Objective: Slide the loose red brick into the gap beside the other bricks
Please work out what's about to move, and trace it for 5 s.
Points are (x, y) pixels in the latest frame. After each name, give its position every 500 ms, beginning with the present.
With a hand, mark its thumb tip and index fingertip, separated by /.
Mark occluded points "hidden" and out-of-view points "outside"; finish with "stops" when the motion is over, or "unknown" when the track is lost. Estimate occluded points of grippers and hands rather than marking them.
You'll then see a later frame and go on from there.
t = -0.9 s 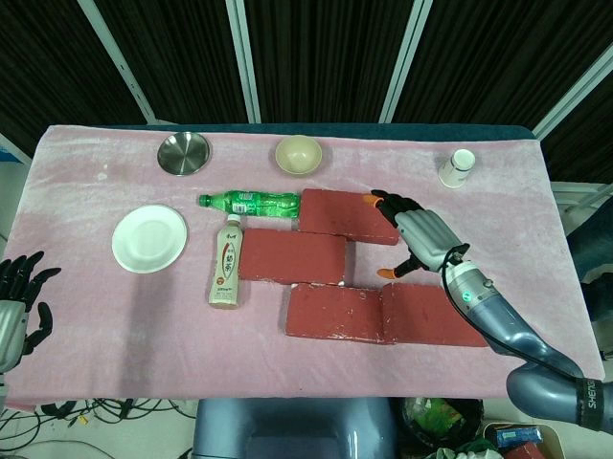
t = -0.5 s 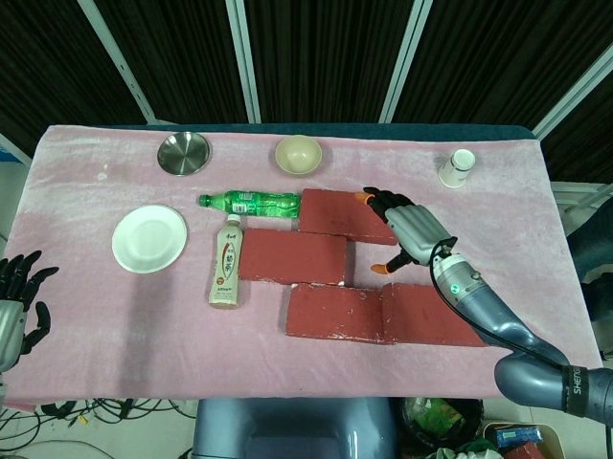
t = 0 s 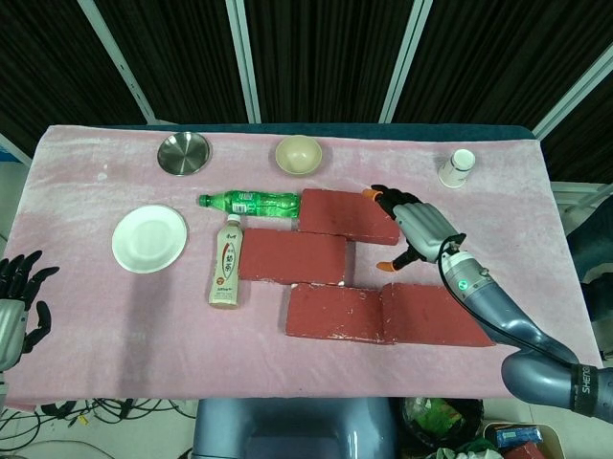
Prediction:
right robot hand: (378, 265)/(364, 192) (397, 286)/(384, 211) (453, 321)/(442, 248) (461, 340)/(458, 271) (453, 348)/(451, 280) (446, 348)/(443, 282) (442, 345)/(438, 280) (440, 344)/(436, 280) (439, 343)/(435, 278) (436, 342)/(432, 281) (440, 334)/(436, 272)

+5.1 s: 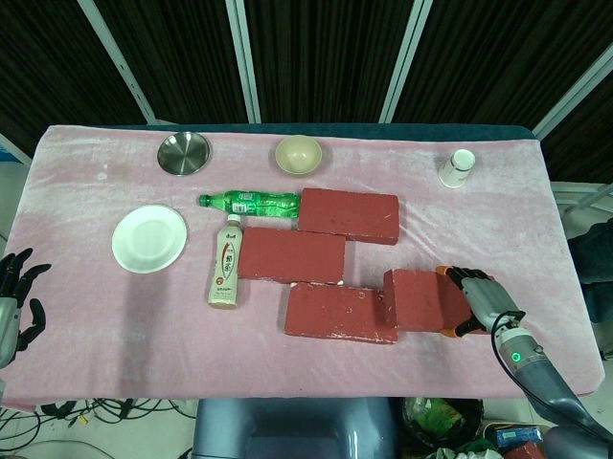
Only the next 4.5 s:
red brick: (443, 301) (455, 268) (438, 261) (427, 262) (416, 263) (407, 262) (402, 261) (398, 262) (395, 266) (395, 267)
right robot hand: (442, 332)/(438, 270) (448, 296)/(447, 236) (430, 288)/(433, 230) (418, 288)/(422, 232) (407, 289)/(410, 233) (398, 288)/(401, 232) (393, 287)/(396, 232) (389, 288)/(392, 232) (390, 290)/(393, 232) (395, 281)/(396, 218)

